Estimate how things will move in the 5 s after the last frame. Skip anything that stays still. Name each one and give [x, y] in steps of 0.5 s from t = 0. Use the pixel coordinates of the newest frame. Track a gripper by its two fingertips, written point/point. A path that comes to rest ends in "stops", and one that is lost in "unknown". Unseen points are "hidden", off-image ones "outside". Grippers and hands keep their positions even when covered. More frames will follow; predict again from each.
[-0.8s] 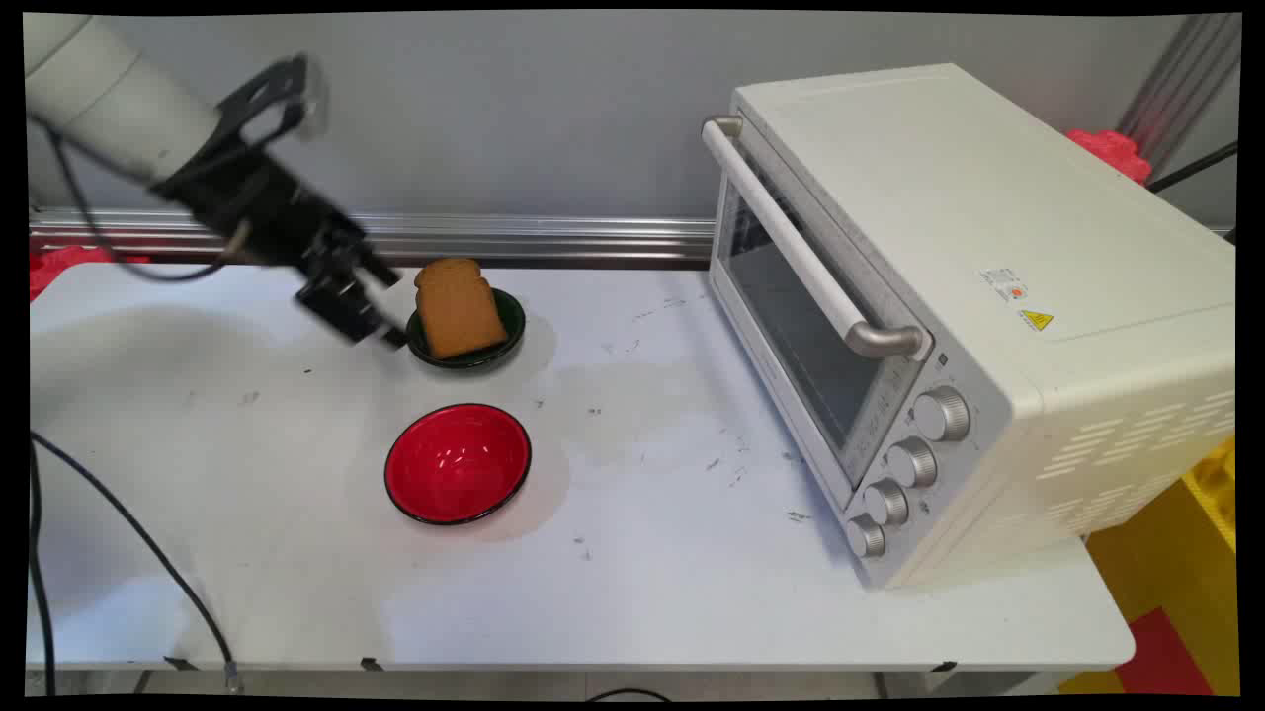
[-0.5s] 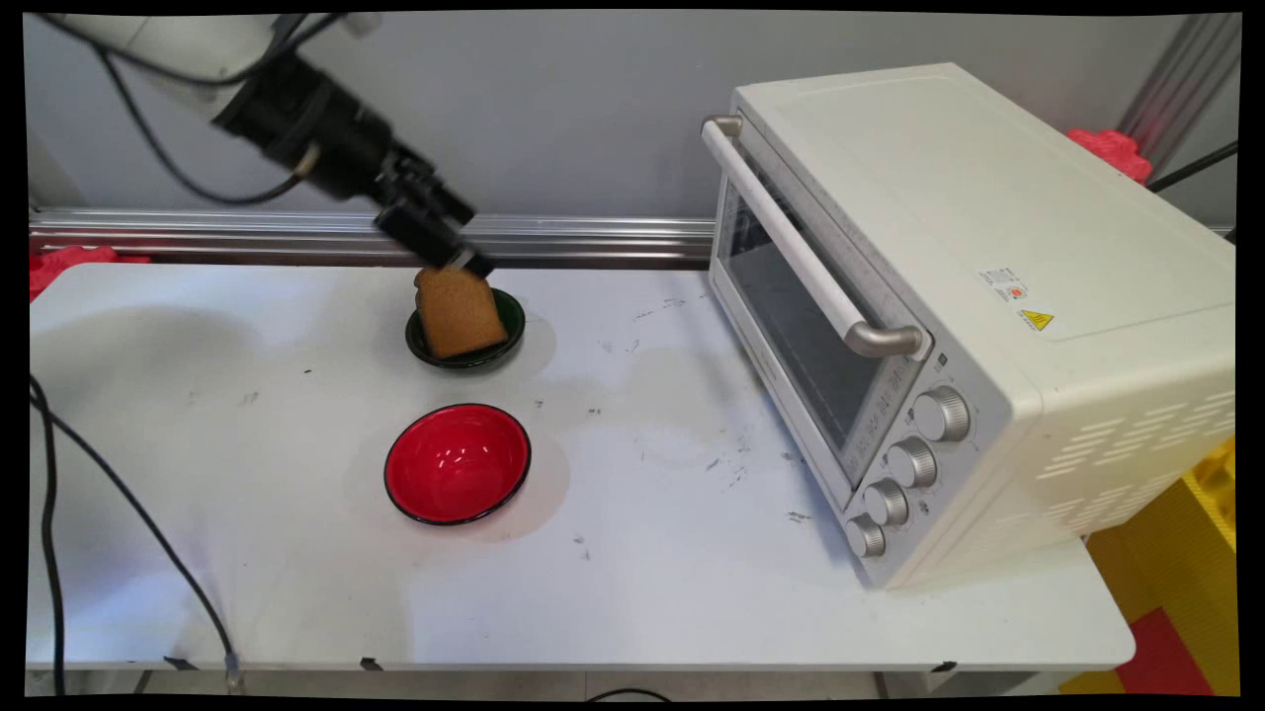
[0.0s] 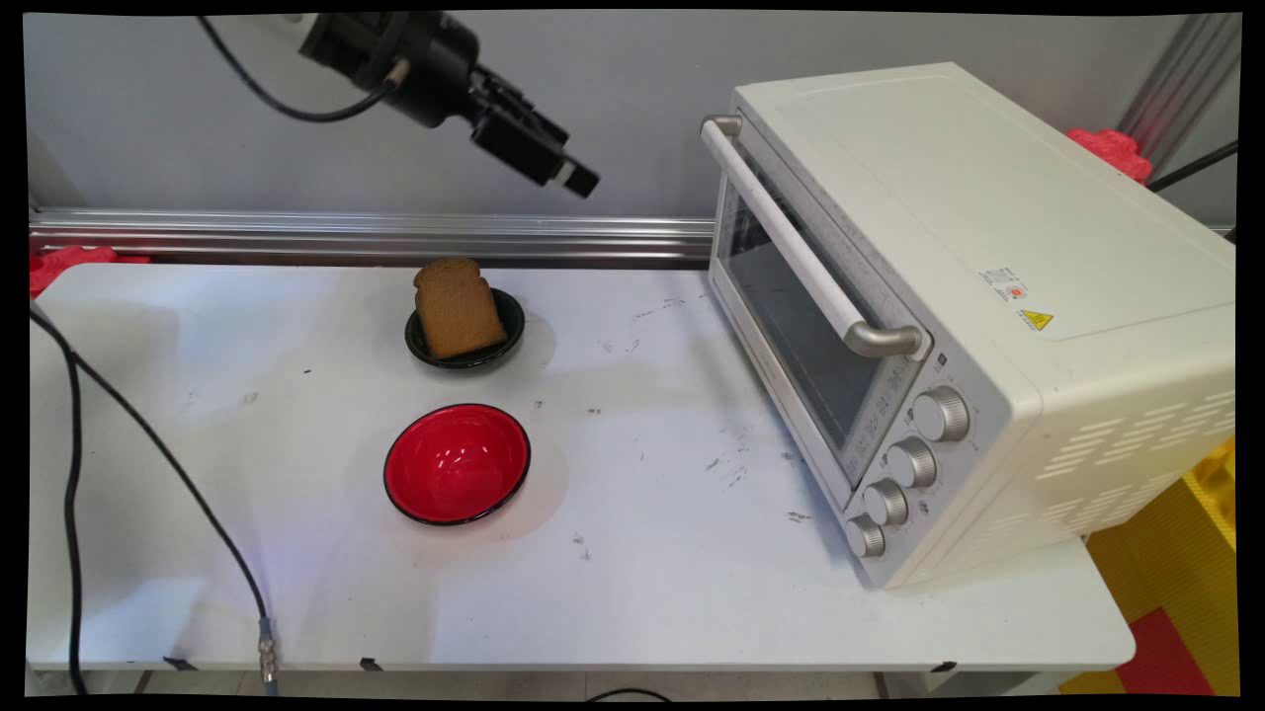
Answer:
black robot gripper: [591, 190]/[563, 140] [637, 166]/[610, 120] [666, 158]/[642, 123] [693, 151]/[673, 127] [723, 151]/[705, 135] [761, 170]/[740, 152] [785, 188]/[764, 167] [793, 203]/[771, 180] [800, 210]/[780, 187] [796, 223]/[778, 199] [770, 241]/[753, 216]

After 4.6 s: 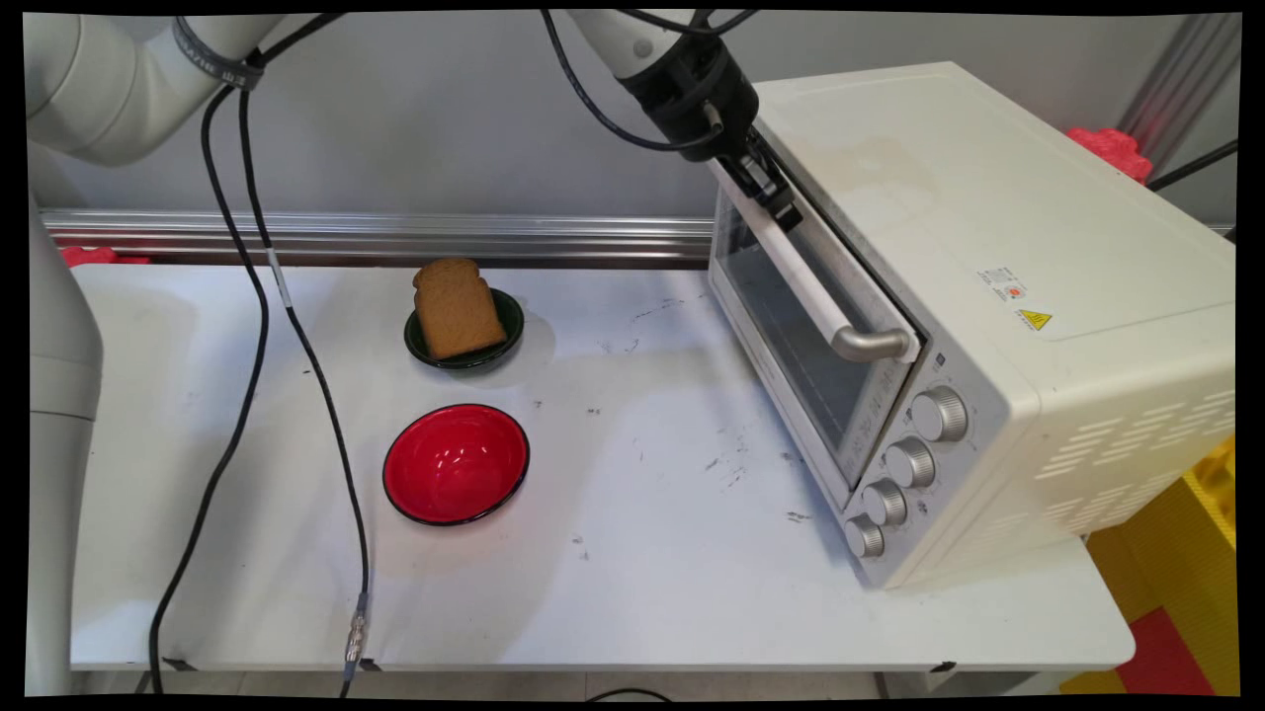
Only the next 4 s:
toaster oven glass door with handle: [797, 300] [779, 309] [761, 317] [743, 326] [725, 336] [707, 346] [698, 355] [693, 361] [688, 367]
black robot gripper: [795, 225]/[777, 201] [764, 245]/[747, 220] [732, 265]/[717, 238] [702, 285]/[688, 257] [672, 305]/[658, 277] [644, 325]/[630, 295] [627, 338]/[611, 308] [621, 348]/[603, 316] [613, 357]/[597, 324]

